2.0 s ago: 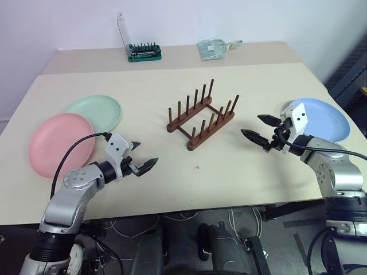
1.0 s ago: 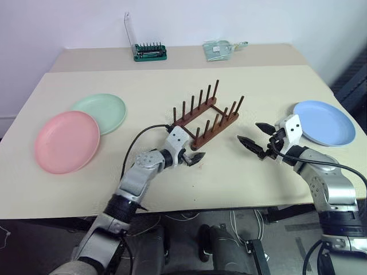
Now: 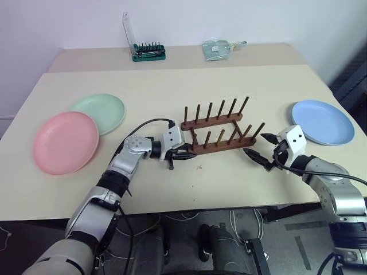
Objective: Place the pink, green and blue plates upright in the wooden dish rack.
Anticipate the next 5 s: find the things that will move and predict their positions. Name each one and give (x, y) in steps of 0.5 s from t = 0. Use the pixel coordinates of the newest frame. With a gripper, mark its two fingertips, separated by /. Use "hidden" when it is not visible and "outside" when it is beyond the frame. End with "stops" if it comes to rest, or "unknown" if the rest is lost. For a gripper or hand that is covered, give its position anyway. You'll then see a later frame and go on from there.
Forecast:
wooden dish rack: (220, 128) (221, 129) (218, 127) (213, 118) (213, 113) (217, 114) stops
pink plate: (65, 143) (68, 142) (69, 143) (63, 147) (61, 147) (65, 144) (70, 134) (88, 89) (160, 64) (183, 59) (230, 42)
blue plate: (323, 123) (324, 123) (320, 124) (315, 121) (315, 121) (319, 124) stops
left gripper: (197, 155)/(192, 146) (196, 164)/(193, 158) (198, 161)/(195, 157) (188, 148)/(184, 144) (143, 148)/(138, 145) (57, 160)/(55, 164) (55, 152)/(55, 159) (57, 103)/(58, 109) (124, 58)/(125, 63) (146, 54)/(147, 59) (106, 35)/(111, 43)
right gripper: (243, 148)/(260, 134) (242, 151)/(250, 145) (237, 148)/(239, 146) (233, 143)/(235, 141) (220, 144)/(223, 137) (200, 147)/(206, 128) (193, 143)/(200, 121) (192, 133)/(200, 103) (179, 110)/(183, 82) (185, 101)/(183, 92) (216, 78)/(216, 72)

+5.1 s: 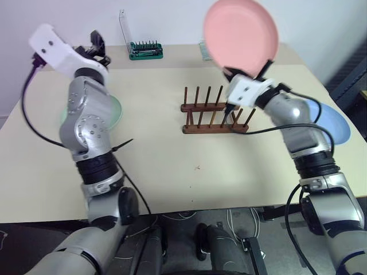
pink plate: (241, 38) (261, 51) (255, 76) (250, 92) (249, 91) (256, 93) (257, 93) (256, 93) (254, 92) stops
green plate: (92, 115) (92, 115) (92, 115) (92, 115) (91, 115) (98, 113) (106, 103) (140, 71) (187, 50) (195, 52) (227, 38)
blue plate: (319, 123) (320, 123) (320, 123) (320, 122) (319, 121) (325, 125) (326, 126) (326, 126) (323, 124) stops
left gripper: (95, 30)/(102, 39) (161, 125)/(146, 117) (167, 134)/(154, 125) (166, 133)/(151, 125) (131, 115)/(113, 113) (73, 122)/(73, 128) (87, 118)/(86, 123) (111, 78)/(112, 83) (150, 52)/(152, 57) (141, 48)/(143, 54) (138, 105)/(120, 104)
right gripper: (224, 72)/(224, 67) (259, 50)/(260, 49) (257, 62)/(259, 60) (261, 67)/(266, 65) (268, 74)/(282, 66) (194, 128)/(201, 105) (190, 135)/(197, 111) (186, 125)/(193, 95) (186, 101)/(186, 78) (196, 80)/(194, 76) (223, 41)/(225, 39)

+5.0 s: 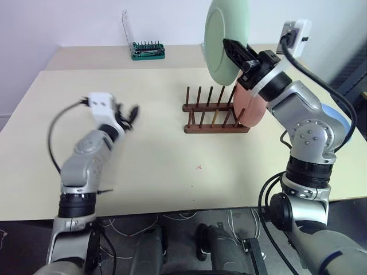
green plate: (227, 38) (227, 66) (225, 85) (224, 91) (224, 91) (225, 91) (222, 90) (225, 91) (224, 91) (224, 91) (230, 92)
blue plate: (321, 123) (319, 122) (320, 122) (320, 122) (320, 121) (324, 116) (314, 78) (221, 9) (202, 69) (197, 92) (202, 92)
left gripper: (138, 105)/(120, 104) (170, 129)/(156, 123) (180, 136)/(167, 127) (186, 141)/(174, 130) (196, 148)/(184, 136) (196, 148)/(185, 136) (193, 148)/(181, 137) (183, 144)/(171, 133) (176, 142)/(164, 132) stops
right gripper: (223, 41)/(225, 39) (224, 62)/(226, 61) (221, 73)/(229, 71) (242, 81)/(259, 75) (290, 109)/(307, 98) (301, 126)/(307, 118) (293, 86)/(298, 81) (224, 0)/(228, 0) (201, 50)/(204, 48) (194, 58)/(200, 56) (245, 75)/(261, 60)

